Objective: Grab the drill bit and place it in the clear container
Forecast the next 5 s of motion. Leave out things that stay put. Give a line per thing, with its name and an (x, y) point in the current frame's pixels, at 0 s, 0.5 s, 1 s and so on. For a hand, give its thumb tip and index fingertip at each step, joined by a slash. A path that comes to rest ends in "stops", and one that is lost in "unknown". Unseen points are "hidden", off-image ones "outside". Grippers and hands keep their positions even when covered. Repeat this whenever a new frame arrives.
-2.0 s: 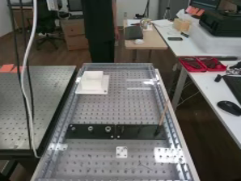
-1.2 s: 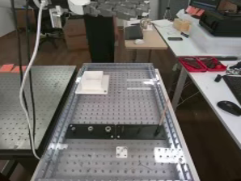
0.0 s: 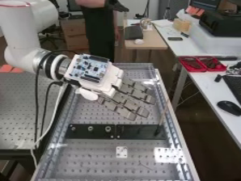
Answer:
five-fingered robot hand: (134, 88)/(153, 93) (135, 108)/(146, 113) (139, 115)/(147, 116) (142, 119)/(150, 123) (142, 119)/(148, 128) (141, 120)/(148, 130) (142, 120)/(148, 128) (142, 122)/(146, 126) (143, 124)/(146, 127) (144, 125)/(147, 128) (148, 120)/(151, 123)
human hand in black glove on the left: (121, 9)/(129, 10) (124, 14)/(132, 16) (126, 17)/(134, 19) (128, 21)/(134, 22) (128, 23)/(134, 25) (128, 24)/(134, 26) (129, 24)/(134, 25) (130, 24)/(133, 25) (130, 25)/(133, 26) (131, 24)/(133, 26) (131, 20)/(134, 21)

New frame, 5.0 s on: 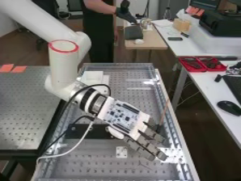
five-fingered robot hand: (148, 120)/(151, 123) (150, 106)/(154, 109) (146, 69)/(150, 71) (142, 48)/(146, 49) (143, 51)/(147, 53) (147, 63)/(150, 64) (148, 71)/(151, 72) (147, 72)/(152, 73) (146, 71)/(155, 73) (146, 62)/(158, 64) (147, 48)/(159, 50)
human hand in black glove on the left: (131, 20)/(134, 21) (131, 10)/(133, 10) outside outside (129, 3)/(131, 3) (131, 7)/(133, 8) (132, 9)/(134, 10) (131, 9)/(135, 10) (130, 8)/(135, 9) outside outside

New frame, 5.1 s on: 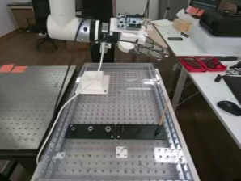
five-fingered robot hand: (147, 46)/(159, 48) (139, 29)/(157, 26) (133, 18)/(155, 13) (128, 10)/(148, 4) (126, 8)/(146, 2) stops

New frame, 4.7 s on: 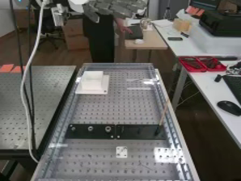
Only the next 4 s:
five-fingered robot hand: (125, 8)/(145, 2) (126, 7)/(145, 2) (126, 7)/(145, 2) (126, 7)/(145, 2) (127, 11)/(145, 6) (127, 13)/(145, 8) (126, 13)/(145, 8) (125, 10)/(144, 5) (124, 8)/(142, 2)

